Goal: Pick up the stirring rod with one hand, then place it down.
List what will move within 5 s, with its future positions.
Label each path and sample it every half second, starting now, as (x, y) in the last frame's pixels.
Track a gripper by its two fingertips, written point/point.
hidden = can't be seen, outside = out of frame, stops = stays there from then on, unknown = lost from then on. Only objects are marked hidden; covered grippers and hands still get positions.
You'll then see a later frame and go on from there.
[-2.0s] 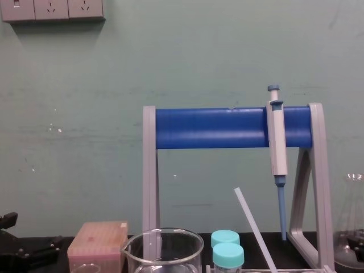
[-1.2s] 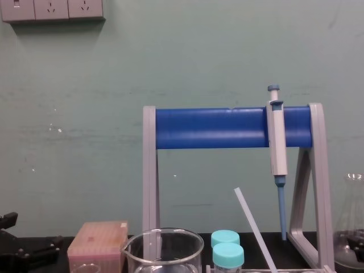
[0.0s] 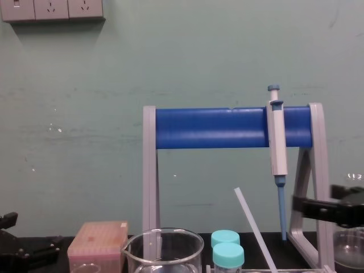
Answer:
white stirring rod: (272, 266) (272, 266) (272, 266) (272, 266) (272, 266) (271, 266) (271, 253) (280, 218) (290, 135) (295, 110) (295, 111)
right black gripper: (294, 204)/(332, 191) (244, 218)/(278, 203) (221, 227)/(255, 210) (220, 230)/(253, 212) (227, 225)/(247, 215) (235, 222)/(242, 218) (241, 206)/(246, 204) (259, 168)/(264, 166) (276, 84)/(283, 82) (283, 59)/(289, 58) (282, 60)/(288, 59)

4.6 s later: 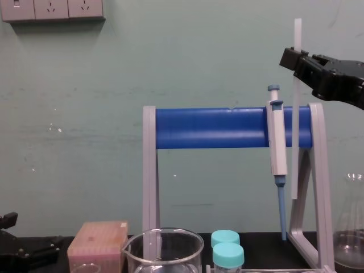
white stirring rod: (296, 109) (294, 112) (293, 115) (291, 118) (290, 120) (289, 123) (286, 152) (282, 181) (279, 210) (275, 242) (277, 256)
right black gripper: (283, 58)/(289, 56) (281, 61)/(287, 59) (279, 64)/(285, 62) (278, 67)/(284, 65) (276, 70)/(283, 68) (275, 73)/(282, 71) (270, 102)/(277, 100) (265, 131)/(272, 129) (260, 160)/(267, 158) (255, 192)/(260, 189) (255, 207)/(261, 205)

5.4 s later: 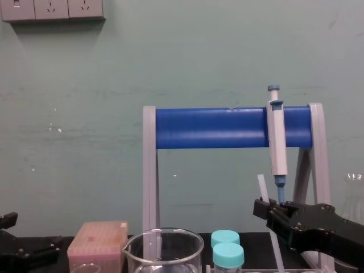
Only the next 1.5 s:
white stirring rod: (279, 258) (272, 266) stops
right black gripper: (256, 208)/(262, 206) (247, 208)/(264, 200) (258, 206)/(287, 193) (327, 187)/(361, 179)

